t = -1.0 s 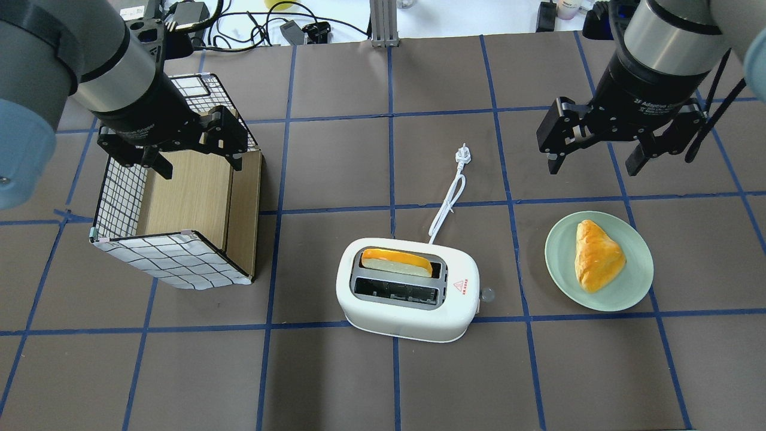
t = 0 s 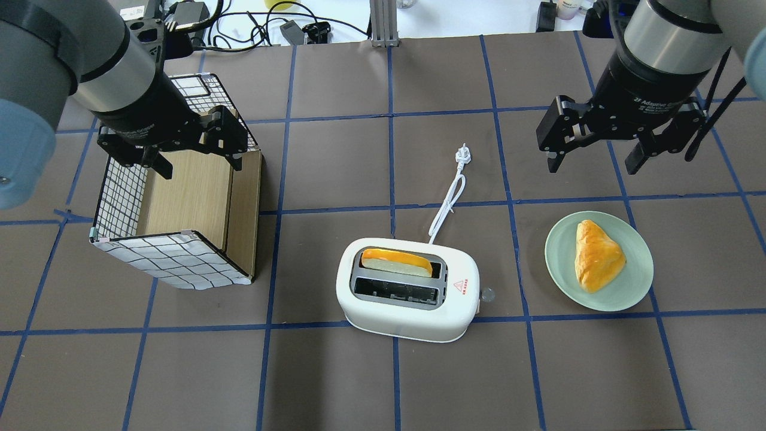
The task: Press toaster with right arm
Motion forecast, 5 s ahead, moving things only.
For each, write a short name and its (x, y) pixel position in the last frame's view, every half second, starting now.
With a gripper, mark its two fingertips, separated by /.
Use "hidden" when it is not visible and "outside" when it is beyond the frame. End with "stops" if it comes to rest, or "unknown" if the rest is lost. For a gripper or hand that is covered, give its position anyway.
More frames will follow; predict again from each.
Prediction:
robot's right gripper: (554, 167)/(626, 169) (555, 168)/(626, 170) (555, 170)/(626, 171) (556, 173)/(620, 175) (564, 195)/(568, 195) (526, 225)/(526, 225) (503, 247)/(503, 247) (490, 263)/(490, 263) (490, 277)/(491, 277) (491, 288)/(491, 288) (490, 292)/(490, 292)

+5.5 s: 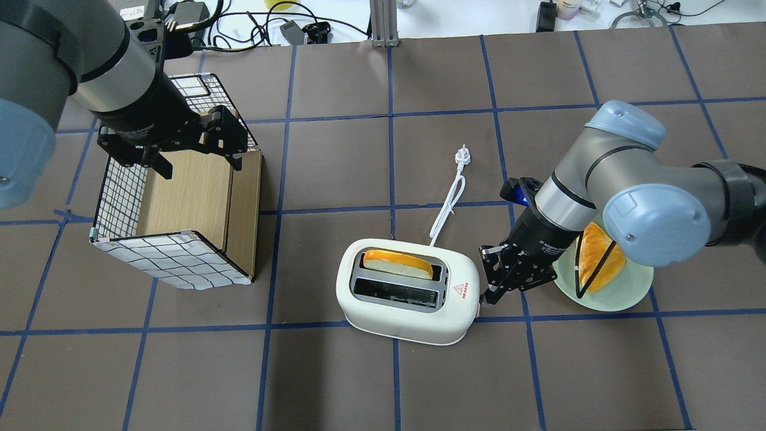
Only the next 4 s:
robot's right gripper: (490, 298)/(490, 298) (489, 301)/(489, 301) (488, 300)/(488, 300) (488, 298)/(488, 298) (493, 294)/(493, 294) (515, 271)/(523, 271) (537, 219)/(588, 219) (567, 184)/(635, 183) (572, 181)/(644, 181)

